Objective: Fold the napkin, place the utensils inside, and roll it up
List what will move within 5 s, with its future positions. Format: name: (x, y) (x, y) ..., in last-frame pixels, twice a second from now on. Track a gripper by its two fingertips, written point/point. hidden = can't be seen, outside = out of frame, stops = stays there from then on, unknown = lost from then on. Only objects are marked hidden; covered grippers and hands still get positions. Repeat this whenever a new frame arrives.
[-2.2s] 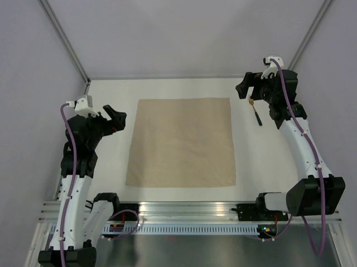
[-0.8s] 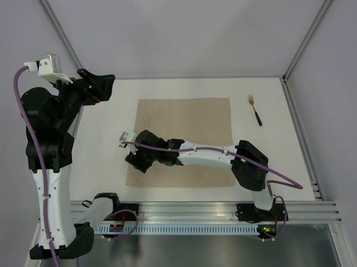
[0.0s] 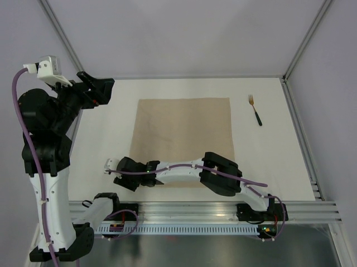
beige cloth napkin: (182, 142) (182, 142) (182, 142) (181, 144) (180, 145) (183, 142) (187, 138) (192, 134) (194, 132) (196, 130) (197, 130)
robot's left gripper: (91, 82)/(112, 79) (92, 84)/(113, 81) (93, 87)/(113, 84) (90, 88)/(112, 85) (91, 88)/(112, 85) (93, 88)/(114, 85) (97, 87)/(117, 84) (99, 86)/(119, 83) stops
robot's right gripper: (126, 185)/(129, 177) (126, 184)/(128, 178) (128, 181)/(128, 181) (125, 187)/(125, 187) (125, 179)/(125, 179) (150, 147)/(150, 147) (176, 125)/(176, 125) (193, 112)/(193, 112) (206, 103)/(206, 103) (210, 98)/(210, 98) (212, 96)/(212, 96)

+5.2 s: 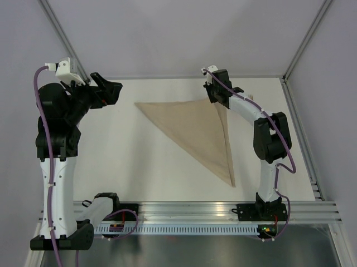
robot's left gripper: (101, 87)/(120, 84) (101, 87)/(120, 84) (102, 87)/(121, 84) (104, 89)/(123, 86) (105, 89)/(123, 86) (106, 91)/(124, 88) (109, 95)/(127, 92) (115, 101)/(132, 100) stops
robot's right gripper: (213, 95)/(213, 95) (215, 93)/(215, 93) (218, 92)/(218, 92) (219, 92)/(219, 92) (220, 94)/(220, 94) (220, 99)/(221, 99) (220, 92)/(229, 89) (252, 105)/(259, 104) (255, 109)/(262, 108) (254, 115)/(259, 114) (256, 115)/(257, 115)

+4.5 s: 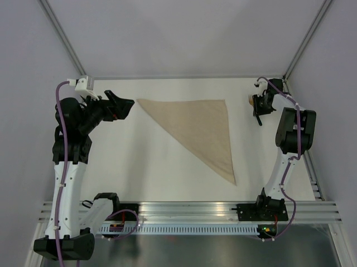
gold fork with dark handle: (255, 110) (254, 110) (253, 112) (221, 117) (191, 125) (183, 134) (183, 137) stops
robot's right gripper: (255, 115)/(259, 114) (256, 115)/(257, 115) (255, 116)/(255, 116) (234, 110)/(235, 110) (194, 130)/(194, 130) (187, 138)/(187, 137) (186, 141)/(187, 141) (185, 139)/(185, 138) (185, 139)/(185, 139) (184, 140)/(185, 139) (182, 139)/(186, 136)

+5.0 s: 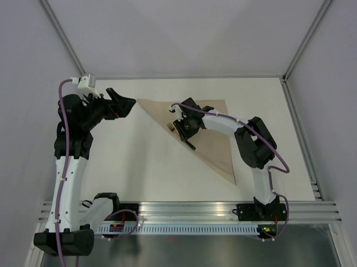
robot's left gripper: (119, 101)/(134, 100) (157, 106)/(172, 112) (206, 145)/(217, 163) (219, 168)/(225, 186) (228, 176)/(232, 193) (232, 177)/(235, 192) (233, 180)/(235, 189) (232, 180)/(233, 184) (233, 182)/(233, 182) (232, 167)/(232, 167) (212, 146)/(212, 146)
robot's right gripper: (182, 139)/(186, 136) (205, 103)/(210, 101) (249, 92)/(256, 93) (251, 94)/(257, 95) (251, 95)/(257, 96) stops

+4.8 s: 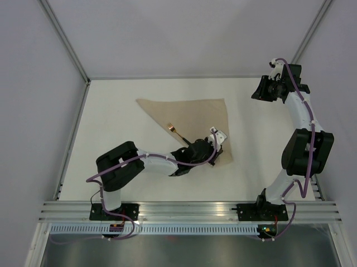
beige cloth napkin: (196, 126) (194, 124) (192, 122) stops
robot's left gripper: (223, 151)/(223, 151) (199, 134)/(199, 134) (187, 126)/(187, 126) (182, 125)/(182, 125) (177, 129)/(177, 129) (173, 127)/(173, 127) (172, 125)/(172, 125) (171, 125)/(171, 125) (167, 124)/(173, 123) (137, 104)/(143, 99) (136, 110)/(142, 104)

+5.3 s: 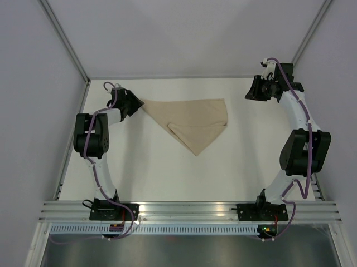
beige cloth napkin: (191, 121) (191, 121) (191, 121) (192, 121) (195, 122) (198, 123) (200, 124) stops
robot's left gripper: (137, 109)/(143, 103) (139, 107)/(143, 103) (141, 105)/(141, 104) (146, 102)/(146, 102) (167, 98)/(167, 98) (188, 112)/(188, 112) (193, 124)/(193, 124) (193, 133)/(193, 133) (195, 139)/(195, 139) (194, 143)/(194, 143) (194, 145)/(195, 145)

